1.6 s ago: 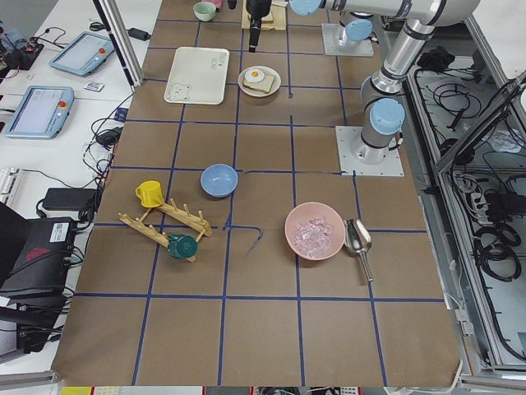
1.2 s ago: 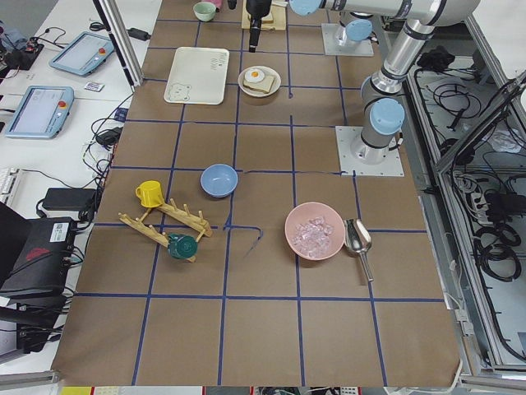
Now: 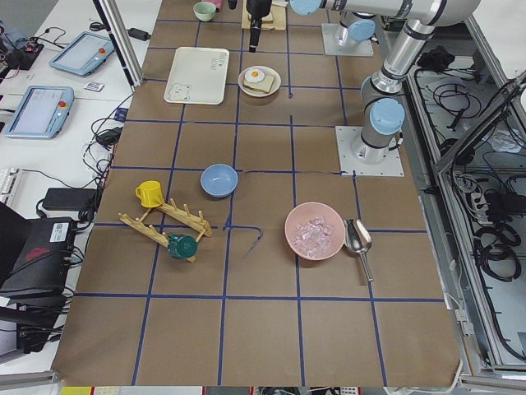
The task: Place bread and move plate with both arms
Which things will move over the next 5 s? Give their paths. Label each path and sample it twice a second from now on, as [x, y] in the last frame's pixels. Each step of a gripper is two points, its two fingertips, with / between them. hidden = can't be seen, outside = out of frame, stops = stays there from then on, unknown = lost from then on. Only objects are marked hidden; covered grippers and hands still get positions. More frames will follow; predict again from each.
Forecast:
robot's right gripper: outside outside outside outside outside [250, 3]/outside [251, 17]/[253, 8] [252, 21]/[255, 13] [253, 22]/[255, 15] stops

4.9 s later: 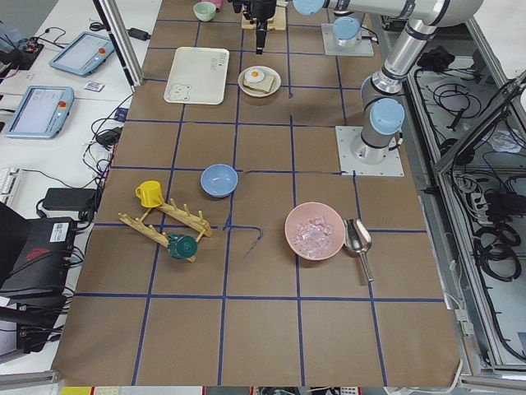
bread slice with dark crust: [263, 16] [263, 16] [262, 14] hidden hidden hidden [260, 26] [260, 50] [262, 61] [265, 67] [263, 70]
robot's right gripper: [254, 24]/[256, 18] [255, 24]/[256, 20] [257, 19]/[257, 18] [258, 15]/[258, 14] [257, 3]/[258, 3] outside [253, 17]/[253, 17] [253, 42]/[253, 42] [253, 57]/[253, 57] [255, 61]/[256, 61] [251, 65]/[251, 64]

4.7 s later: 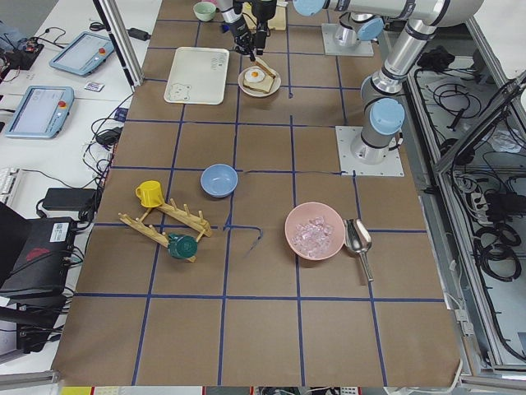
bread slice with dark crust: [265, 67] [261, 73] [256, 78] stops
robot's left gripper: [259, 55]/[260, 38] [259, 55]/[260, 38] [259, 55]/[260, 38] [260, 56]/[260, 38] [259, 56]/[259, 39] [259, 70]/[258, 53] [262, 84]/[257, 68] [268, 96]/[261, 81] [276, 101]/[268, 88] [274, 103]/[269, 93] [270, 101]/[268, 98]
robot's right gripper: [255, 62]/[256, 62] [248, 67]/[248, 67] [243, 70]/[251, 65] [235, 46]/[247, 37] [250, 15]/[253, 5] outside outside outside stops

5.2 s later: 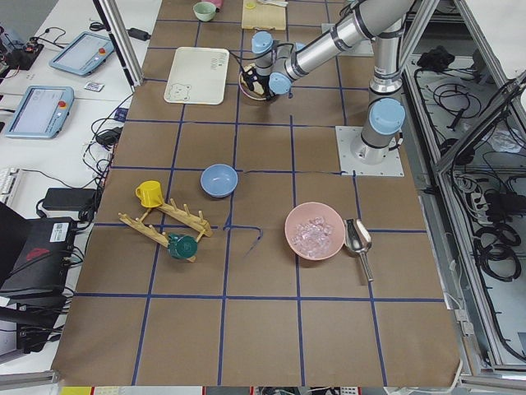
bread slice with dark crust: [256, 80] [252, 79] [247, 76] [238, 67] [230, 58] [217, 53] [201, 56] [199, 64] [197, 69] stops
round cream plate: [260, 84] [256, 82] [252, 79] [243, 70] [235, 61] [222, 55] [206, 57] [203, 64] [201, 70] stops
robot's left gripper: [269, 100]/[268, 99] [266, 99]/[265, 97] [261, 95]/[261, 94] [253, 87]/[252, 87] [243, 76]/[243, 75] [227, 68]/[227, 67] [211, 73]/[211, 72] [208, 80]/[208, 79] [207, 83]/[207, 82] [208, 86]/[207, 82] [209, 86]/[205, 70]

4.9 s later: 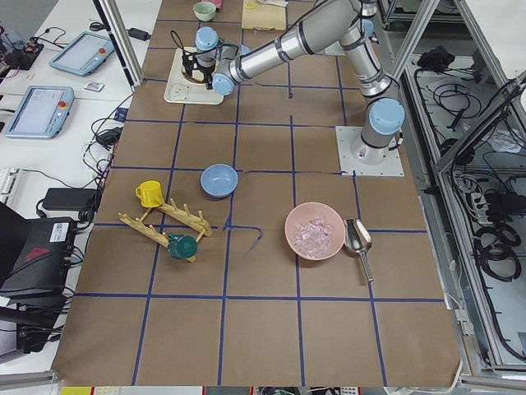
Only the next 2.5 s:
robot's left gripper: [209, 88]/[205, 73] [220, 76]/[215, 58] [239, 65]/[236, 48] [246, 44]/[244, 26] [244, 39]/[246, 21] [243, 44]/[244, 27]

